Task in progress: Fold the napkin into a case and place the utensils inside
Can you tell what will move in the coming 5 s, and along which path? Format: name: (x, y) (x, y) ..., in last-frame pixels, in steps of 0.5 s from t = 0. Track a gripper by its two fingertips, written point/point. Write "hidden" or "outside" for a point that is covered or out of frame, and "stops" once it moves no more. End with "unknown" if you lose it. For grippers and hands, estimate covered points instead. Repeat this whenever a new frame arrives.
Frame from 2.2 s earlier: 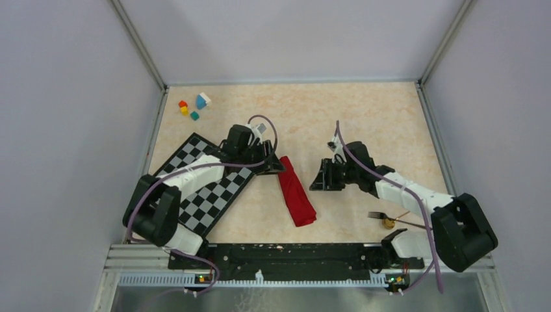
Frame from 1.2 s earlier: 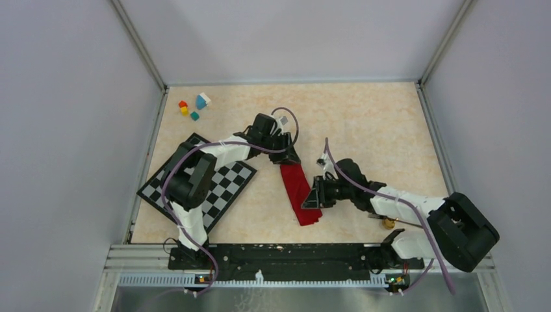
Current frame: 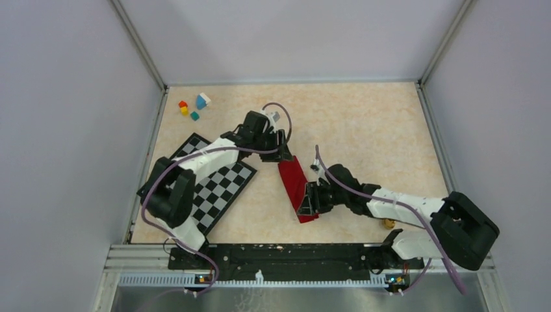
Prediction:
red napkin: (298, 190) (299, 188) (295, 183) (301, 147) (307, 124) (305, 118) stops
gold spoon: (405, 215) (405, 215) (405, 215) (405, 215) (405, 215) (405, 215) (405, 215) (405, 215) (405, 215) (405, 215) (386, 194)
robot's left gripper: (282, 160)/(292, 159) (239, 165)/(253, 162) (234, 168)/(248, 165) (232, 167)/(247, 164) (236, 166)/(252, 164) (239, 164)/(254, 162) (238, 160)/(254, 158) (245, 159)/(260, 160) (251, 159)/(265, 161) (251, 157)/(264, 160) (246, 157)/(261, 159)
robot's right gripper: (298, 212)/(306, 210) (302, 194)/(303, 193) (294, 188)/(294, 188) (304, 147)/(304, 147) (314, 128)/(314, 128) (306, 123)/(306, 123) (308, 122)/(315, 127) (377, 150)/(395, 162) (414, 199)/(425, 218) (408, 201)/(417, 216) (400, 195)/(401, 197)

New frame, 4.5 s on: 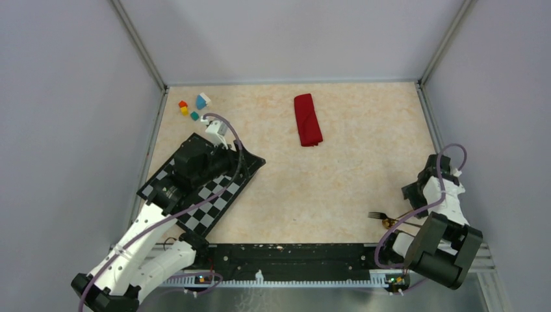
gold spoon: (405, 215) (384, 193) (361, 177) (352, 174) (352, 174) (351, 173) (341, 154) (329, 140) (322, 142) (319, 139) (315, 136)
dark fork: (399, 221) (398, 211) (396, 199) stops
robot's left gripper: (250, 157)/(264, 160) (246, 157)/(260, 159) (244, 158)/(258, 159) (245, 158)/(259, 159) (247, 158)/(262, 160) (256, 164)/(272, 165) (293, 154)/(299, 151) (309, 138)/(309, 138) (304, 138)/(304, 138) stops
robot's right gripper: (408, 200)/(417, 215) (397, 192)/(398, 194) (357, 167)/(357, 167) (351, 175)/(362, 177) (349, 184)/(356, 185) (351, 177)/(351, 177) (345, 164)/(345, 164) (325, 145)/(326, 145) (323, 147)/(323, 147) (319, 143)/(320, 143) (317, 141)/(317, 141)

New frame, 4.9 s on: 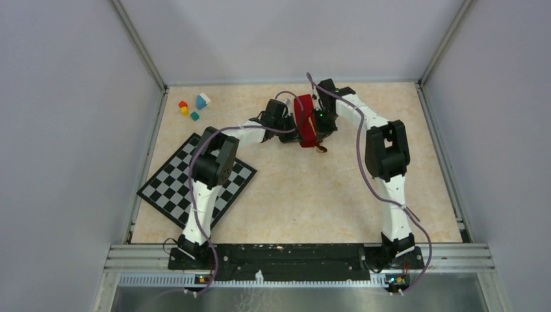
gold spoon: (316, 136) (313, 133) (310, 129) (307, 127) (305, 125) (305, 127) (302, 138) stops
dark fork: (396, 196) (396, 196) (396, 196) (396, 196) (396, 196) (396, 196) (396, 196) (396, 196) (396, 196) (398, 193) (388, 170)
robot's left gripper: (302, 140)/(302, 140) (302, 140)/(302, 140) (302, 140)/(302, 140) (302, 140)/(302, 140) (302, 140)/(302, 140) (301, 141)/(302, 140) (291, 149)/(300, 146) (286, 157)/(297, 153) (277, 145)/(288, 144) (271, 146)/(284, 145) (270, 144)/(282, 143)
robot's right gripper: (317, 141)/(317, 141) (314, 136)/(315, 136) (310, 135)/(310, 135) (306, 129)/(306, 129) (304, 127)/(304, 127) (301, 128)/(308, 128) (340, 141)/(358, 140) (385, 156)/(406, 174) (397, 178)/(394, 201) (397, 187)/(393, 201) (398, 176)/(398, 176)

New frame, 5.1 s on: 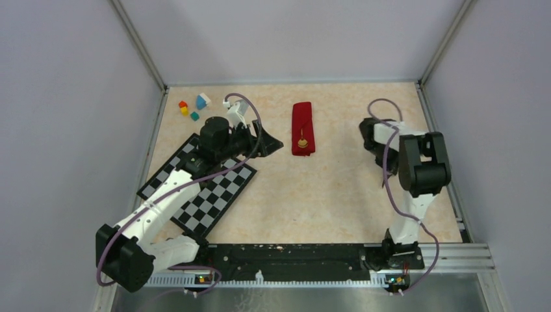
dark fork: (384, 161) hidden hidden hidden (375, 186) (374, 185) (369, 183) (364, 181) (359, 178) (357, 178) (345, 167)
robot's left gripper: (270, 144)/(282, 143) (269, 144)/(282, 143) (269, 143)/(282, 143) (270, 143)/(283, 142) (269, 143)/(282, 143) (268, 141)/(281, 141) (268, 140)/(280, 141) (266, 141)/(279, 142) (268, 143)/(281, 143) (269, 145)/(283, 145) (282, 153)/(291, 152)
robot's right gripper: (396, 173)/(396, 174) (379, 174)/(379, 174) (349, 176)/(365, 172) (368, 178)/(378, 185) (371, 192)/(378, 197) (374, 200)/(375, 201) (356, 194)/(358, 193) (331, 188)/(343, 186) (351, 184)/(363, 190) (356, 185)/(358, 186) (351, 178)/(351, 178)

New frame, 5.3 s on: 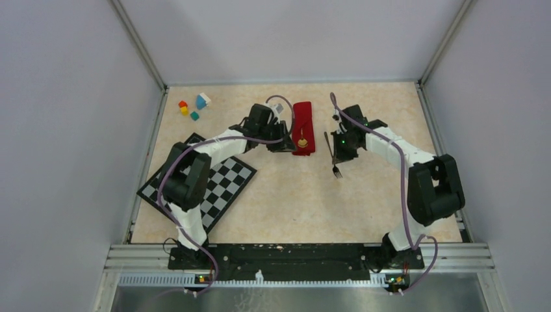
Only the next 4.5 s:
dark fork: (332, 156) (324, 151) (321, 147) (318, 143) (313, 140) (308, 135) (305, 134) (304, 134) (302, 139) (302, 140)
robot's left gripper: (292, 149)/(296, 149) (299, 146)/(299, 146) (298, 148)/(298, 148) (298, 150)/(298, 150) (298, 150)/(298, 150) (298, 150)/(298, 150) (298, 150)/(298, 150) (296, 151)/(301, 149) (285, 154)/(296, 150) (240, 100)/(261, 101)
robot's right gripper: (334, 163)/(334, 163) (324, 158)/(324, 158) (320, 156)/(320, 156) (317, 152)/(317, 152) (311, 147)/(311, 147) (307, 137)/(308, 137) (306, 134)/(307, 134) (302, 134)/(307, 134) (315, 135)/(323, 135) (379, 139)/(395, 134)

